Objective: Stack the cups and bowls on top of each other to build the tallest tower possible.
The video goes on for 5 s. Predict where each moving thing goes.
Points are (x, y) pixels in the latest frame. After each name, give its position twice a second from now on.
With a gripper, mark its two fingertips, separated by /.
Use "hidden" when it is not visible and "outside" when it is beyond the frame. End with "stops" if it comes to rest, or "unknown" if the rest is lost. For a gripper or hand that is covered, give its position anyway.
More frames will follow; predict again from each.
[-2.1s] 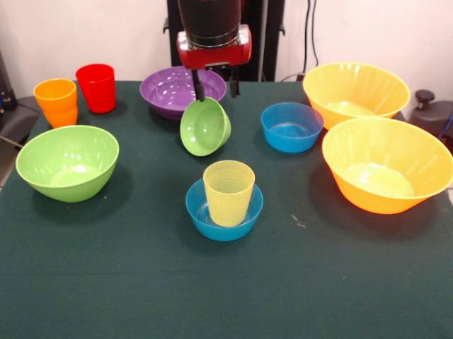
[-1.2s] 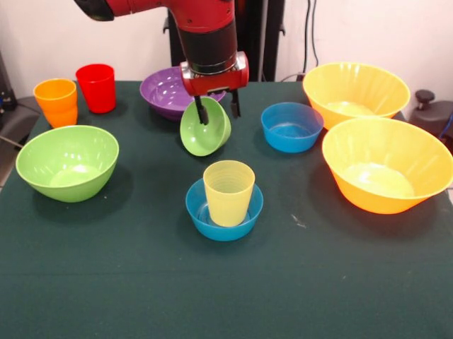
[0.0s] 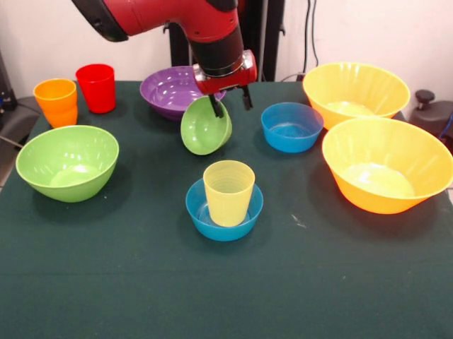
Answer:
small green bowl: (206, 125) (231, 119) (224, 126) (224, 126) (224, 126) (224, 126) (224, 126) (224, 126) (224, 126) (222, 127) (221, 128)
gripper: (249, 109)/(228, 115) (261, 106)/(240, 112) (262, 105)/(242, 111) (261, 105)/(241, 111) (252, 107)/(231, 113) (245, 107)/(224, 112) (249, 103)/(229, 109) (265, 92)/(247, 100) (268, 96)/(251, 104) (260, 96)/(242, 103) (256, 96)/(239, 102)

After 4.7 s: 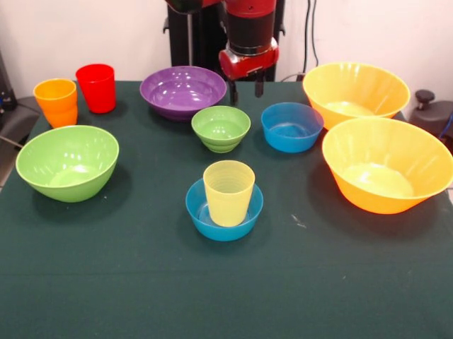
gripper: (258, 96)/(241, 103) (257, 95)/(239, 102) (259, 95)/(242, 102) (264, 94)/(248, 101) (267, 93)/(249, 100) (272, 92)/(252, 98) (271, 96)/(251, 101) (269, 102)/(248, 108) (266, 104)/(246, 110) (260, 106)/(240, 112) (245, 109)/(225, 115)

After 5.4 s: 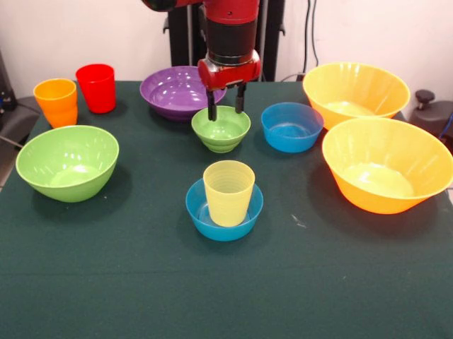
small green bowl: (221, 128) (221, 128) (223, 127) (228, 126) (231, 125) (231, 123) stops
gripper: (239, 112)/(220, 118) (239, 115)/(221, 121) (245, 115)/(227, 121) (248, 112)/(230, 119) (249, 110)/(231, 116) (253, 108)/(234, 115) (257, 107)/(238, 114) (257, 107)/(238, 114) (259, 106)/(241, 112) (265, 102)/(247, 109) (265, 99)/(247, 106)

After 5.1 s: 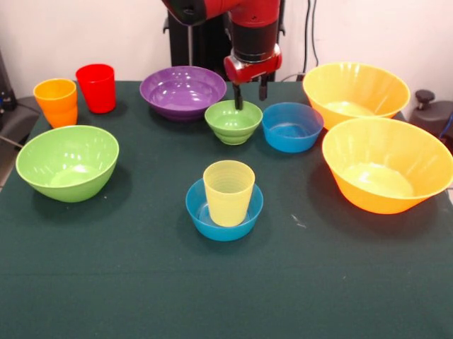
small green bowl: (234, 121) (233, 121) (232, 121) (233, 121) (233, 120) (232, 119) (230, 117) (230, 114) (245, 93) (237, 83) (217, 78)
gripper: (263, 99)/(246, 106) (263, 103)/(246, 110) (263, 104)/(247, 111) (260, 103)/(244, 110) (260, 104)/(244, 110) (252, 107)/(252, 107) (252, 107)/(252, 107) (257, 100)/(257, 100) (279, 79)/(279, 79) (288, 60)/(288, 60) (256, 64)/(256, 64)

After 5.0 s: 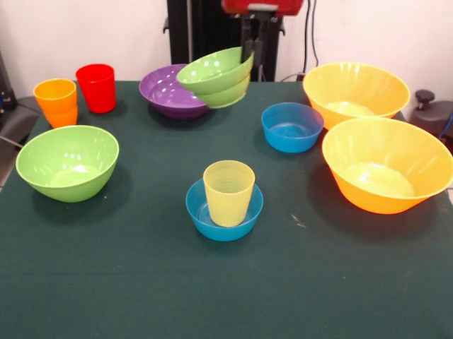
small green bowl: (217, 78) (188, 86) (185, 104) (191, 130) (191, 138) (199, 143) (211, 138) (211, 137) (204, 143) (195, 155) (188, 153)
gripper: (256, 64)/(256, 64) (224, 79)/(224, 79) (219, 102)/(219, 102) (226, 129)/(226, 129) (227, 136)/(227, 136) (233, 142)/(233, 142) (251, 139)/(251, 139) (250, 136)/(250, 136) (242, 143)/(242, 143) (234, 156)/(234, 156) (225, 153)/(225, 153)

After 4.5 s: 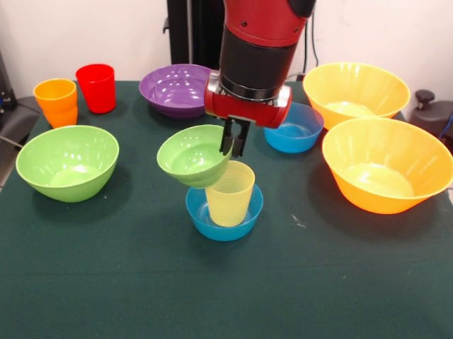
small green bowl: (195, 155) (188, 153) (199, 151) (208, 148) (208, 147) (208, 147) (210, 147) (214, 147) (213, 146) (206, 148) (202, 149)
yellow plastic cup: (229, 193) (229, 193) (229, 193) (229, 193) (229, 193) (229, 193) (229, 193) (229, 193) (228, 192) (222, 190) (217, 186)
gripper: (234, 156)/(234, 156) (225, 153)/(225, 153) (236, 152)/(236, 152) (247, 150)/(247, 150) (244, 147)/(244, 147) (243, 151)/(243, 151) (246, 150)/(246, 150) (250, 149)/(250, 149) (248, 152)/(248, 152) (239, 153)/(239, 153) (236, 152)/(236, 152)

